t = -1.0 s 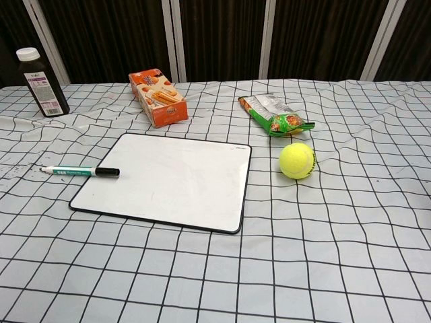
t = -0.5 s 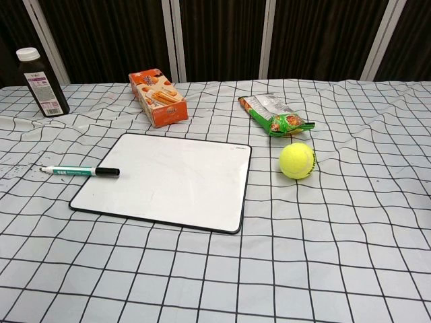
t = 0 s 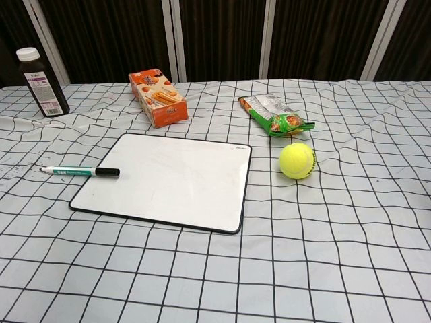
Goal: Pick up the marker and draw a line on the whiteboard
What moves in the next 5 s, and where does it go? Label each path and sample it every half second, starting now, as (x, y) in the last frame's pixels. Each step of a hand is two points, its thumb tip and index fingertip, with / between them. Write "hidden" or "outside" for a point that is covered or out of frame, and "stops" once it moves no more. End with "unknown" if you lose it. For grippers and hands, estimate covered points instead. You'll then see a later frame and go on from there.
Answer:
green and white marker with black cap: (81, 171) (81, 171) (81, 171) (81, 171) (79, 169) (112, 118) (175, 113) (188, 120) (190, 125) (192, 130) (191, 132)
left robot hand with orange thumb: outside (17, 159)/(26, 135) (72, 171)/(81, 151) (88, 179)/(95, 164) (88, 176)/(91, 164) (119, 120)/(117, 107) (182, 114)/(177, 100) (195, 120)/(190, 107) (197, 125)/(192, 112) (199, 129)/(194, 116) (197, 132)/(193, 119)

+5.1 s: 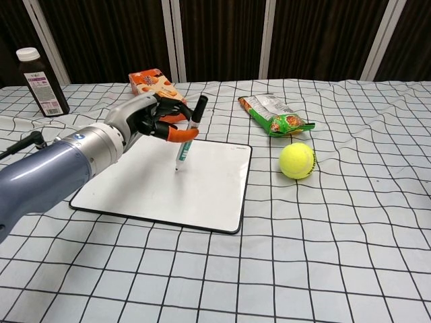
green and white marker with black cap: (190, 133) (189, 139) (186, 151) (181, 143) (180, 119) (190, 131) (192, 136) (186, 139) (157, 125) (120, 96) (86, 118)
left robot hand with orange thumb: (197, 133)/(192, 119) (195, 139)/(191, 126) (193, 151)/(188, 137) (188, 143)/(182, 128) (188, 119)/(181, 105) (196, 132)/(192, 118) (198, 136)/(194, 123) (193, 140)/(190, 126) (164, 126)/(161, 113) (127, 96)/(124, 82) (91, 124)/(93, 111)

